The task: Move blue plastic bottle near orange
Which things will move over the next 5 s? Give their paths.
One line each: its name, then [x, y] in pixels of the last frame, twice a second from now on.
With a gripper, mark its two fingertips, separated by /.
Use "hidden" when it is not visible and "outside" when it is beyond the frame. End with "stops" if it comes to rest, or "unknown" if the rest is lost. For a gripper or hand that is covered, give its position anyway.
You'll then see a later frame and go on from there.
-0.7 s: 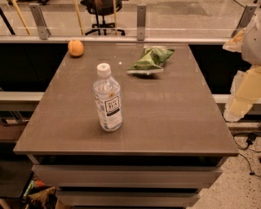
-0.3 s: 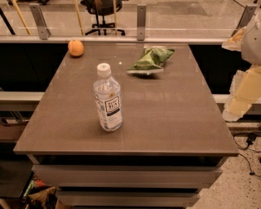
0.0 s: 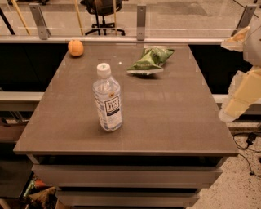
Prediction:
robot gripper with yellow fingers: [223, 117]/[221, 44] [205, 113]/[211, 46] [187, 111]/[199, 52] [169, 110]/[188, 59] [153, 108]/[180, 64] [143, 104]/[180, 62] [135, 108]/[171, 66] [124, 112]/[158, 70] [113, 114]/[148, 72] [103, 115]/[140, 73] [102, 108]/[129, 78]

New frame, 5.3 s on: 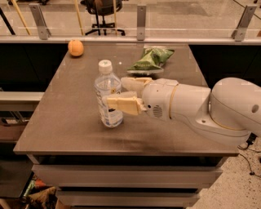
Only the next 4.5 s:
clear plastic bottle with white cap: [109, 96] [108, 94] [106, 95] [103, 84] [100, 67] [86, 51] [38, 54] [0, 63] hidden hidden
robot gripper with yellow fingers: [103, 100]/[122, 81] [103, 98]/[117, 82] [100, 98]/[114, 82] [97, 88]/[111, 73] [94, 70]/[107, 57] [92, 51]/[100, 43] [93, 37]/[96, 34] [92, 32]/[95, 29] [91, 32]/[93, 29] [85, 36]/[95, 27]

